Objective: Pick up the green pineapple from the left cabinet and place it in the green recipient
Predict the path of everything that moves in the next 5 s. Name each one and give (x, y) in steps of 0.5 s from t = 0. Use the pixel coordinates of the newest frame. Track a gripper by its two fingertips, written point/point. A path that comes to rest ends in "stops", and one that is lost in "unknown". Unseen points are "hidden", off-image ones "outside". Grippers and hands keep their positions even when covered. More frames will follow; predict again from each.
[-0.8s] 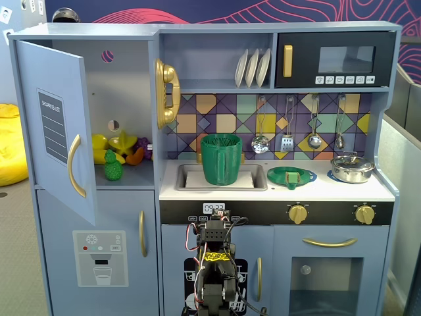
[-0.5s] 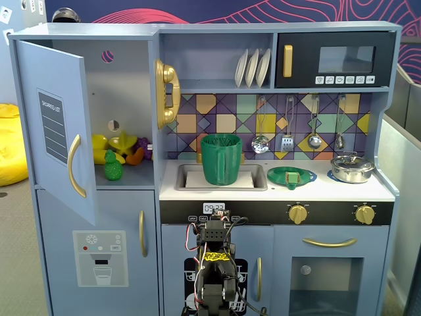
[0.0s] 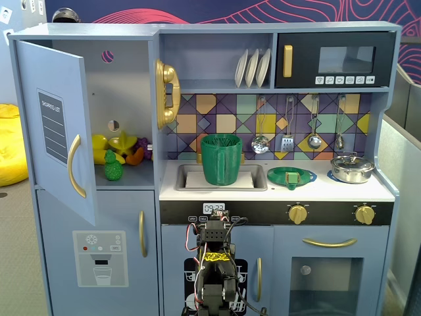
green toy pineapple: (113, 167) (113, 167) (113, 167) (113, 167) (113, 167) (116, 163) (116, 163) (146, 157) hidden hidden hidden
gripper: (220, 279)/(220, 276) (193, 262)/(192, 253) (140, 172)/(138, 150) (126, 163)/(123, 141) (130, 161)/(128, 139) (127, 157)/(126, 139) (121, 155)/(120, 151) (140, 150)/(138, 146) (204, 122)/(203, 117) (227, 116)/(226, 111) (229, 119)/(227, 107)

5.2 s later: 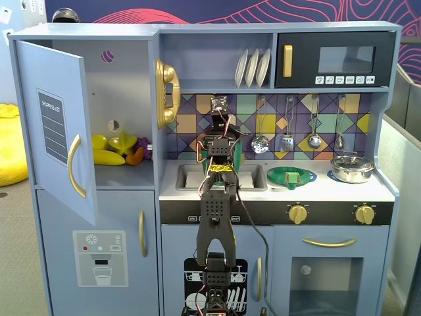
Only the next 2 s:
gripper: (229, 117)/(227, 105) (220, 135)/(217, 122) (222, 226)/(222, 217) (220, 280)/(220, 278) unknown

